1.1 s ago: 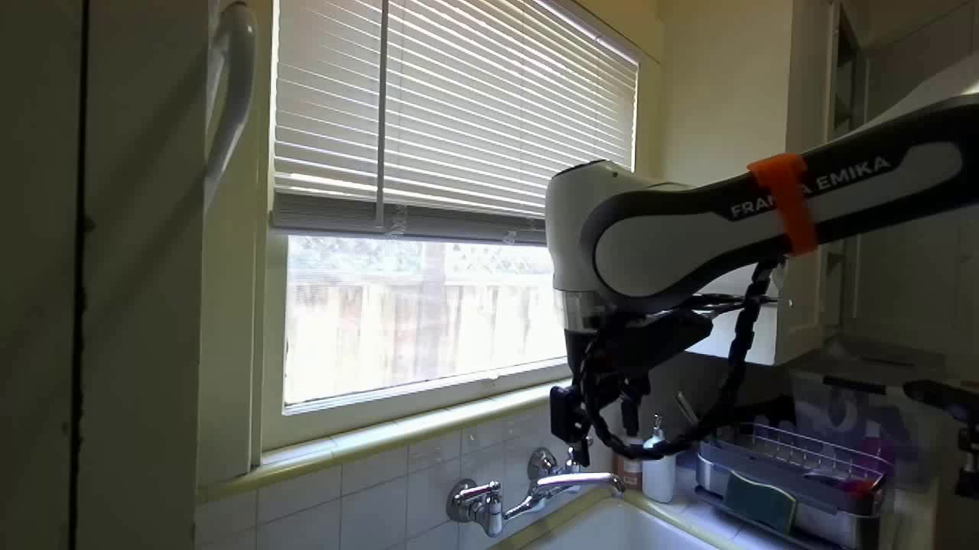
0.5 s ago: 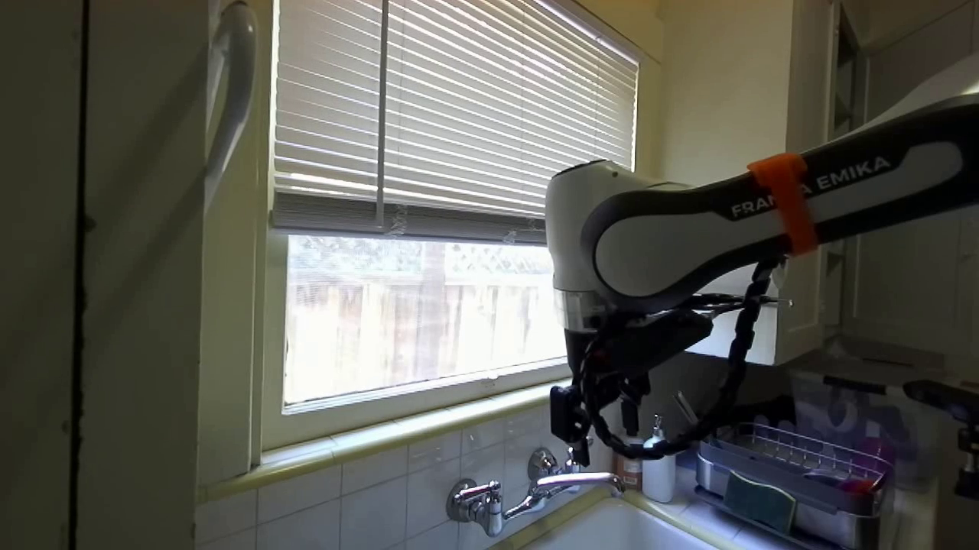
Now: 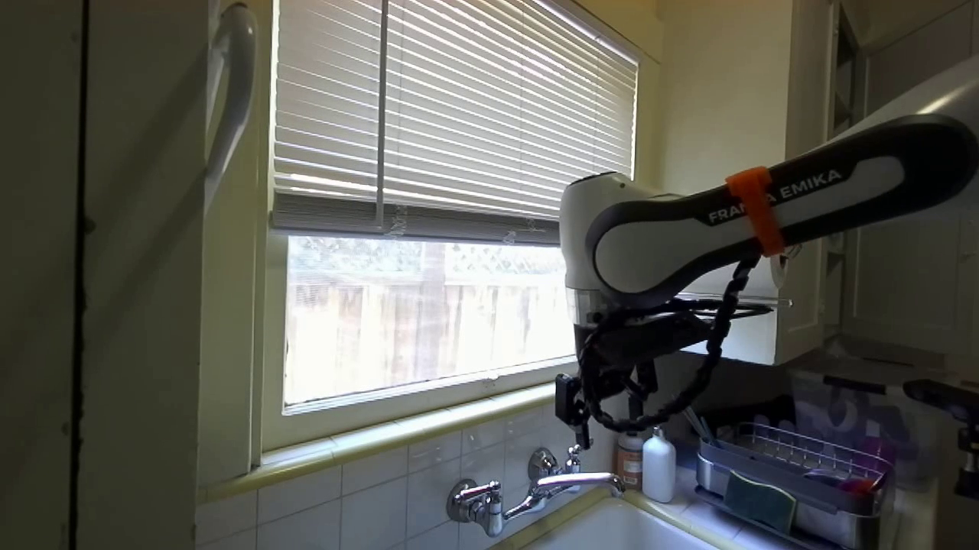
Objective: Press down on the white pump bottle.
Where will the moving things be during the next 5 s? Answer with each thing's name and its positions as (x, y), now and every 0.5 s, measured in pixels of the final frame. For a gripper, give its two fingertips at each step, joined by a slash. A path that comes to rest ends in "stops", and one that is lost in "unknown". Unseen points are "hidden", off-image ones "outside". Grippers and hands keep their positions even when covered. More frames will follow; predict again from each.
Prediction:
gripper: (635, 422)/(586, 443) (646, 399)/(596, 403) (649, 385)/(603, 383) (678, 386)/(633, 384) (669, 382)/(625, 380) (683, 373)/(646, 369) (673, 384)/(660, 381) (666, 394)/(666, 394) (670, 402)/(669, 402) (662, 408)/(662, 408) (659, 412)/(659, 412)

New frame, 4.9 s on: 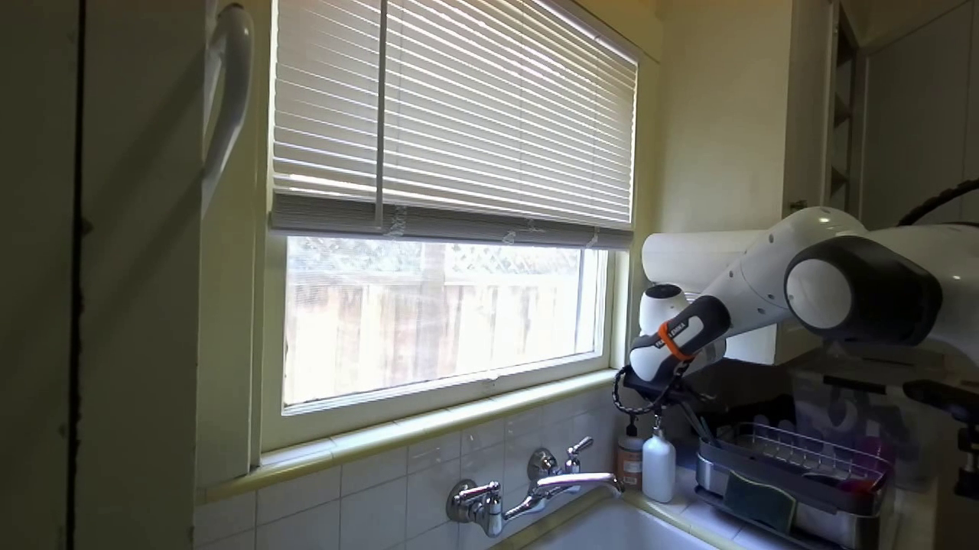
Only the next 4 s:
gripper: (659, 412)/(659, 412) (660, 412)/(660, 412) (660, 413)/(660, 413) (663, 415)/(663, 414) (663, 415)/(663, 415) (666, 415)/(666, 415) (664, 405)/(664, 405) (675, 389)/(664, 387) (687, 366)/(650, 365)

